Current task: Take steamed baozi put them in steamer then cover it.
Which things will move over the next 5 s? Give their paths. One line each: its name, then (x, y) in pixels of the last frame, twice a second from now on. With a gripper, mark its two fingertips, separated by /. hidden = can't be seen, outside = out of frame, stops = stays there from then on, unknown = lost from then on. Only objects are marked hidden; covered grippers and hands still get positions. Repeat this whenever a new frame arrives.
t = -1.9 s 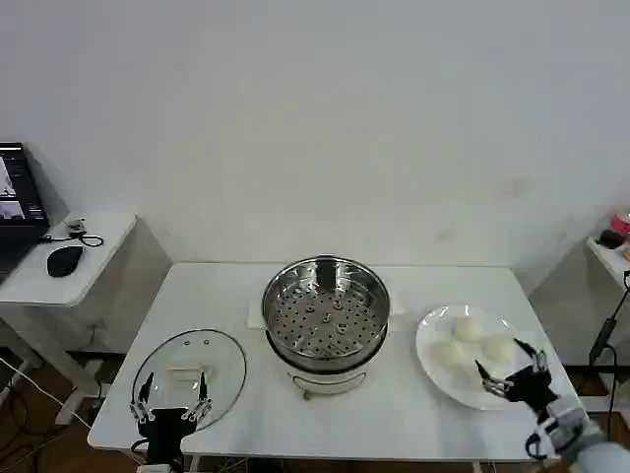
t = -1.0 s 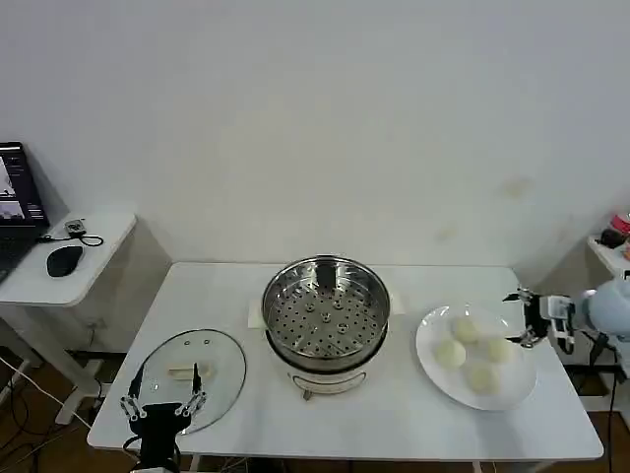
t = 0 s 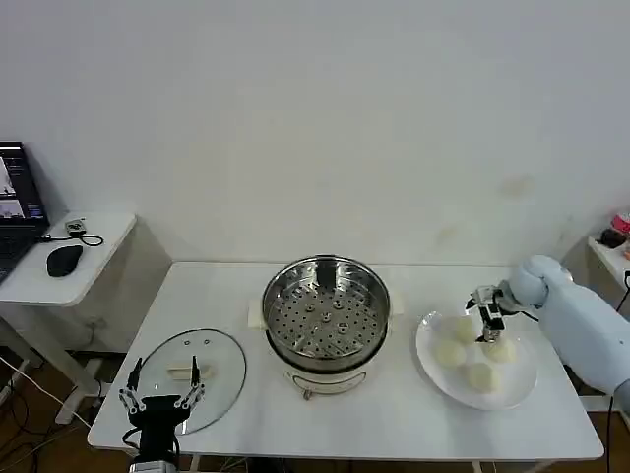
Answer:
white steamed baozi: (468, 330) (469, 308) (470, 286) (438, 260) (367, 250) (328, 275) (321, 288) stops
robot's left gripper: (147, 355)/(194, 353) (148, 354)/(195, 352) (151, 356)/(198, 355) (147, 356)/(194, 354) (134, 361)/(183, 358) (129, 362)/(178, 357) (125, 362)/(174, 358) (127, 362)/(177, 357) (146, 353)/(194, 352) (161, 341)/(207, 344) (148, 338)/(194, 340)
robot's right gripper: (472, 345)/(464, 317) (470, 341)/(464, 321) (481, 308)/(474, 287) (424, 253)/(415, 230) (352, 269)/(337, 249) (333, 295)/(314, 281) (331, 298)/(311, 286) (334, 294)/(307, 278) (392, 272)/(370, 246) (476, 321)/(461, 289) (481, 367)/(469, 334)

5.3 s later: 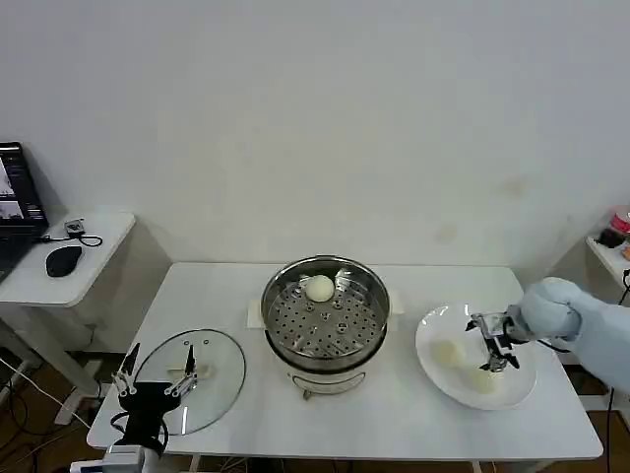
white steamed baozi: (450, 354) (450, 354) (450, 353) (455, 341) (451, 301) (379, 285) (310, 285) (293, 307) (290, 313) stops
robot's left gripper: (144, 340)/(191, 342) (144, 342)/(190, 344) (142, 343)/(188, 344) (141, 340)/(187, 341) (142, 335)/(188, 337) (133, 329)/(181, 331) (119, 326)/(169, 326) (118, 329)/(167, 328) (117, 329)/(167, 328) (126, 327)/(175, 327) (138, 333)/(185, 334)
robot's right gripper: (471, 370)/(461, 339) (451, 372)/(443, 342) (449, 370)/(443, 345) (456, 360)/(451, 336) (443, 307)/(438, 280) (350, 280)/(346, 252) (300, 308)/(297, 281) (286, 326)/(284, 301) (287, 329)/(285, 298) (332, 297)/(327, 265) (447, 322)/(439, 288)

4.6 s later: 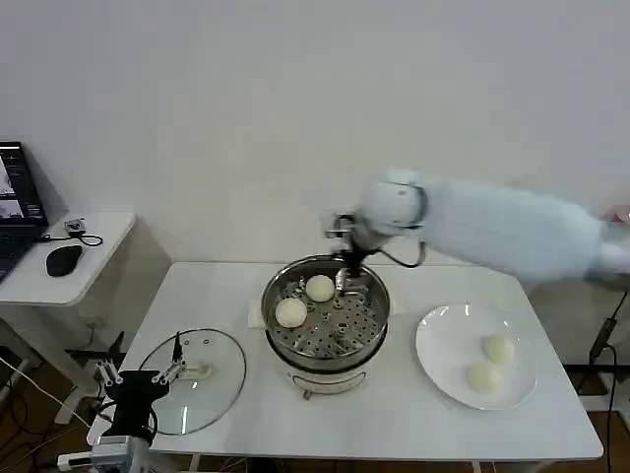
white steamed baozi: (482, 377) (482, 377) (482, 377) (482, 377) (482, 377) (485, 368) (476, 329) (427, 258) (348, 276) (319, 325) (323, 341)
robot's left gripper: (129, 328)/(178, 329) (138, 333)/(185, 335) (134, 338)/(181, 339) (126, 341)/(174, 342) (125, 341)/(173, 342) (125, 341)/(173, 341) (125, 339)/(173, 339) (119, 340)/(168, 339) (100, 343)/(151, 341) (86, 349)/(138, 346) (86, 349)/(138, 346)
robot's right gripper: (355, 296)/(349, 263) (466, 335)/(457, 301) (507, 383)/(495, 349) (496, 393)/(485, 360) (486, 396)/(475, 365) (485, 391)/(477, 368) (478, 340)/(472, 316) (417, 275)/(408, 250) (348, 299)/(332, 279) (329, 343)/(307, 327) (339, 358)/(308, 340)

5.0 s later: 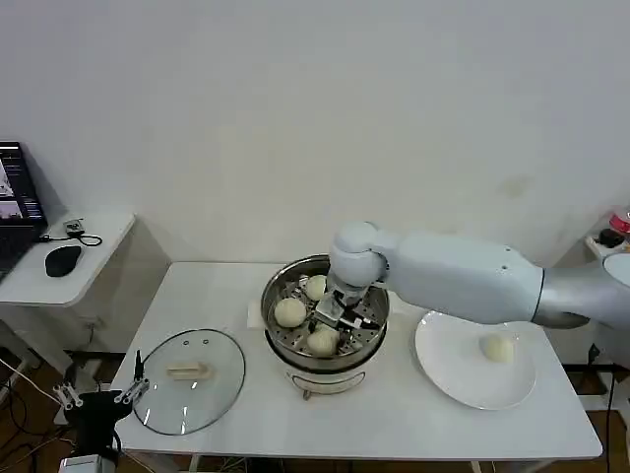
white steamed baozi: (499, 348) (499, 348) (499, 348) (499, 348) (499, 348) (499, 348) (499, 347) (499, 347) (489, 314) (439, 272) (377, 270)
robot's left gripper: (86, 349)/(138, 346) (92, 343)/(144, 341) (106, 328)/(156, 329) (113, 320)/(162, 323) (106, 323)/(155, 325) (102, 325)/(151, 327) (101, 327)/(151, 328) (100, 328)/(150, 329) (99, 324)/(149, 325) (95, 321)/(147, 322) (90, 322)/(142, 322)
robot's right gripper: (339, 358)/(308, 340) (338, 339)/(310, 317) (387, 293)/(369, 262) (491, 323)/(479, 290) (522, 359)/(512, 327) (508, 367)/(500, 337) (498, 366)/(491, 337) (500, 362)/(496, 341) (498, 328)/(493, 306) (432, 275)/(427, 251) (363, 288)/(360, 263)

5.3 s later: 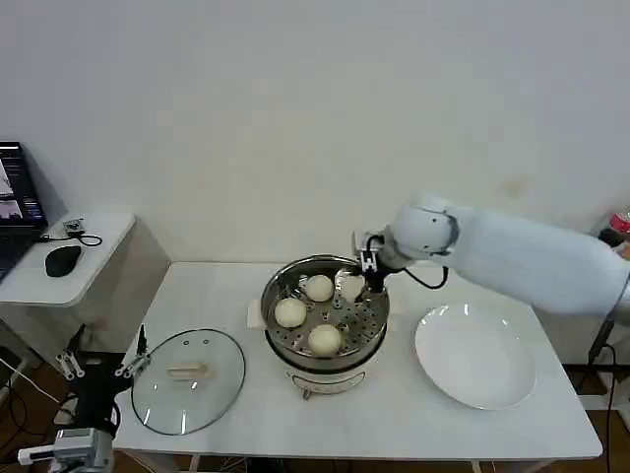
white steamed baozi: (354, 289) (355, 305) stops
robot's left gripper: (90, 321)/(142, 321) (89, 322)/(141, 322) (86, 322)/(138, 322) (88, 321)/(140, 321) (101, 319)/(151, 320) (112, 317)/(160, 322) (133, 332)/(166, 349) (169, 354)/(180, 377) (184, 357)/(190, 380) (190, 345)/(195, 367) (195, 345)/(195, 345)
robot's right gripper: (352, 305)/(350, 281) (353, 319)/(351, 296) (351, 326)/(349, 295) (349, 312)/(348, 280) (360, 287)/(368, 252) (353, 256)/(379, 224) (469, 282)/(509, 271) (522, 300)/(568, 296) (542, 312)/(591, 311) (546, 320)/(595, 320) (543, 322)/(592, 322)

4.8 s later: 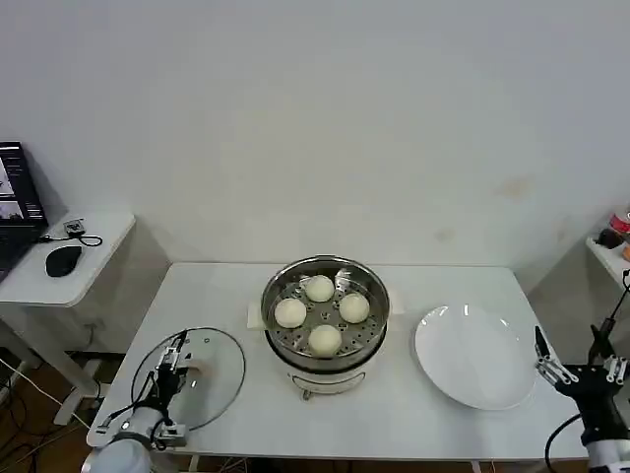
glass lid with cream handle: (188, 379) (188, 372) (173, 362) (175, 322) (209, 295) (267, 290) (309, 298) (325, 304) stops
robot's left gripper: (193, 346)/(193, 346) (195, 344)/(195, 344) (181, 335)/(181, 335) (167, 290)/(167, 290) (208, 262)/(208, 262) (271, 256)/(271, 256) (321, 268)/(321, 268) (339, 271)/(339, 271) stops
robot's right gripper: (544, 322)/(593, 322) (543, 321)/(591, 321) (537, 322)/(585, 321) (512, 328)/(556, 326) (485, 334)/(526, 331) (463, 334)/(502, 330) (451, 337)/(489, 333) (447, 340)/(485, 335) (442, 342)/(480, 336) (437, 344)/(474, 338) (435, 345)/(471, 339)

